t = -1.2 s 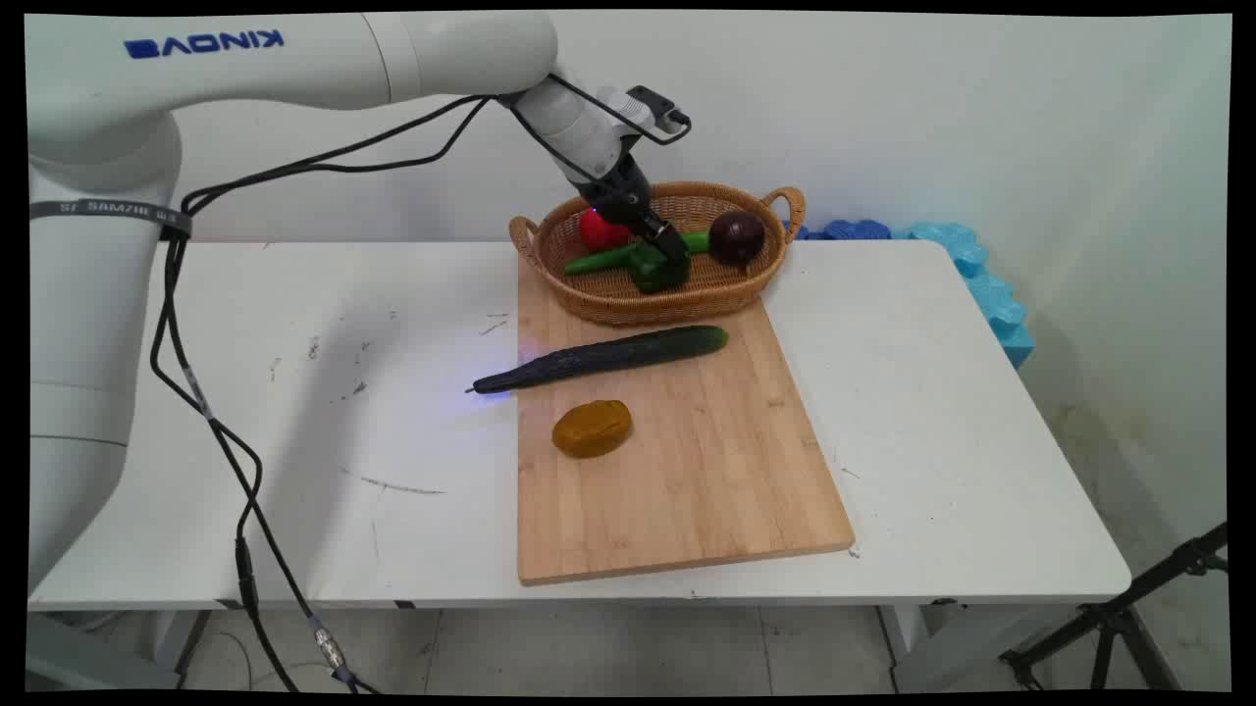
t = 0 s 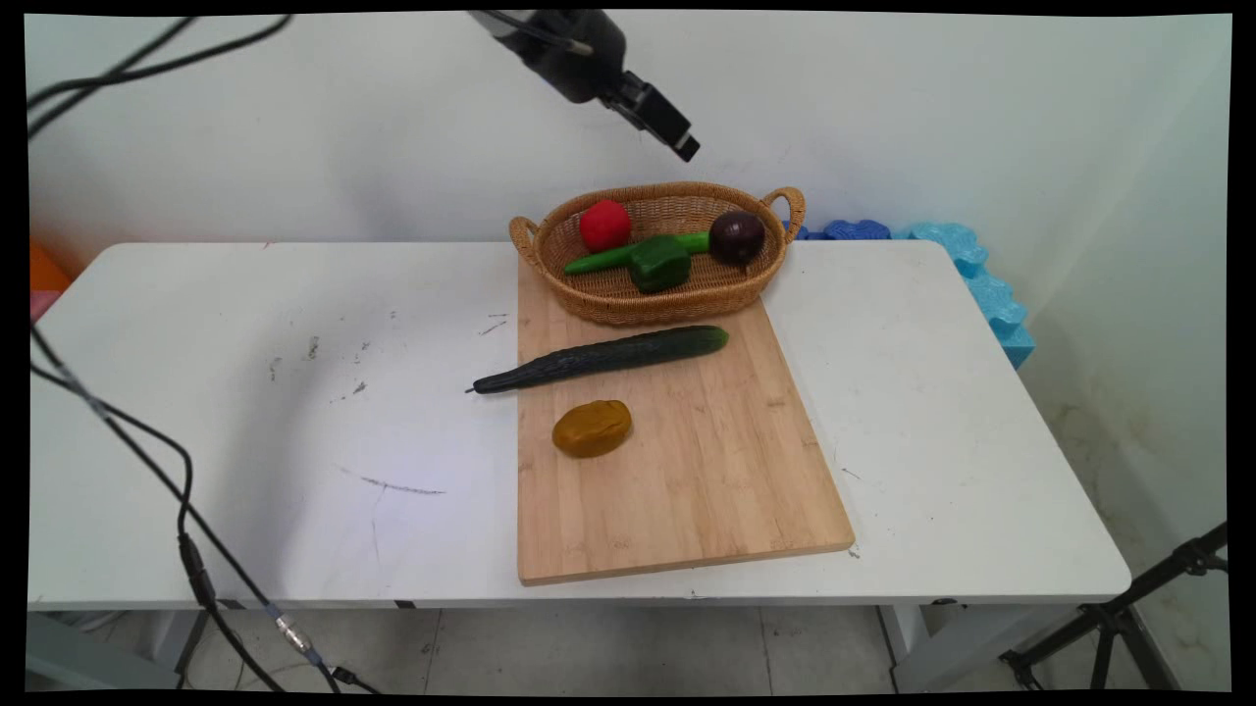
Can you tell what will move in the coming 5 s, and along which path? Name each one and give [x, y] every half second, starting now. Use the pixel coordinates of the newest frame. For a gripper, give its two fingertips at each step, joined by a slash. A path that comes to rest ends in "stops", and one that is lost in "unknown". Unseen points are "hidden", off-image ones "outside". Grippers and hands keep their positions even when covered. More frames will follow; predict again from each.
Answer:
yellow-brown potato: [593, 428] [593, 428] [593, 428] [593, 428] [593, 428] [594, 424] [608, 376] [622, 327] [638, 269] [628, 238] [606, 251]
black robot gripper: [691, 155]/[685, 128] [623, 237]/[613, 209] [579, 351]/[572, 314] [574, 418]/[568, 377] [588, 438]/[582, 396] [598, 442]/[592, 405] [613, 390]/[607, 357] [629, 339]/[623, 309] [646, 276]/[640, 252] [637, 242]/[634, 221] [616, 258]/[614, 236]

